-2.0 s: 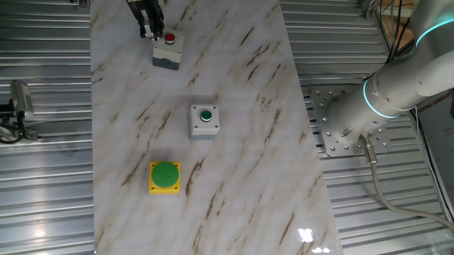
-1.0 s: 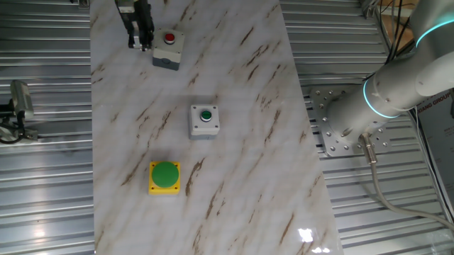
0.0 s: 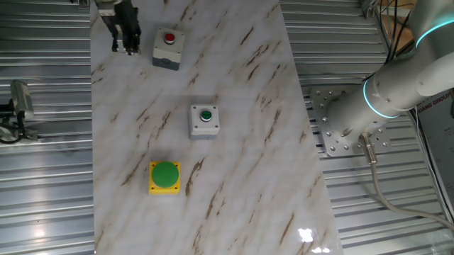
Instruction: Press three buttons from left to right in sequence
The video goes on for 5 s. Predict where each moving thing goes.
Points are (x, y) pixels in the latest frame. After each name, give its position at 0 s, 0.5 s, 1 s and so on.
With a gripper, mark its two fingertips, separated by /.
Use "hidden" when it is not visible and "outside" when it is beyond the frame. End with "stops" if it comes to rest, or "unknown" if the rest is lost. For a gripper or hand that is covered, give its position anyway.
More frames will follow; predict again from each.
gripper: (135, 68)/(140, 36) (129, 68)/(133, 36) (127, 71)/(132, 36) (141, 71)/(147, 36) (142, 69)/(148, 34) (143, 69)/(151, 34) (141, 69)/(147, 34) (144, 69)/(149, 35) (143, 69)/(148, 35) (144, 69)/(148, 34) (147, 69)/(145, 34)

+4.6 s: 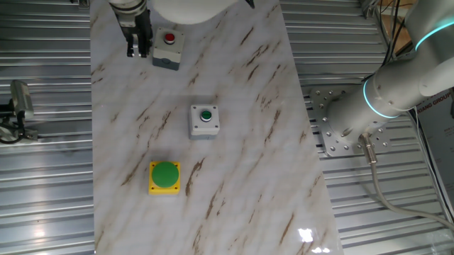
gripper: (144, 69)/(147, 34) (147, 69)/(144, 35) (150, 68)/(141, 35) (152, 68)/(139, 36) (153, 69)/(141, 35) (149, 70)/(140, 36) (154, 75)/(147, 40) (162, 82)/(158, 47) (176, 93)/(174, 57) (173, 97)/(172, 61) (173, 98)/(172, 62)

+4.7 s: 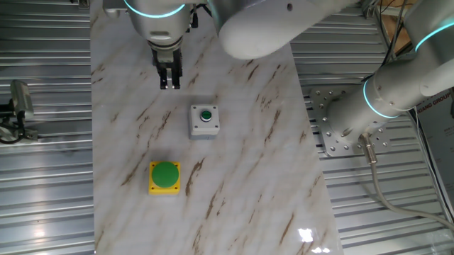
gripper: (173, 98)/(173, 62) (172, 98)/(172, 63) (172, 98)/(172, 62) (176, 98)/(170, 63) (179, 97)/(168, 63) (180, 96)/(166, 64) (179, 97)/(165, 65) (185, 106)/(173, 73) (193, 117)/(184, 82) (199, 125)/(192, 89) (207, 127)/(201, 91)

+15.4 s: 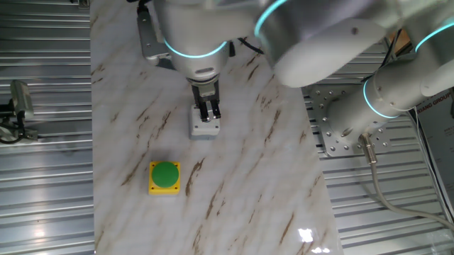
gripper: (213, 127)/(204, 91) (211, 132)/(202, 96) (207, 139)/(201, 102) (199, 143)/(195, 106) (193, 148)/(192, 110) (181, 155)/(183, 116) (171, 163)/(176, 123) (163, 171)/(171, 130) (163, 177)/(167, 136) (168, 181)/(164, 140) (171, 184)/(158, 145)

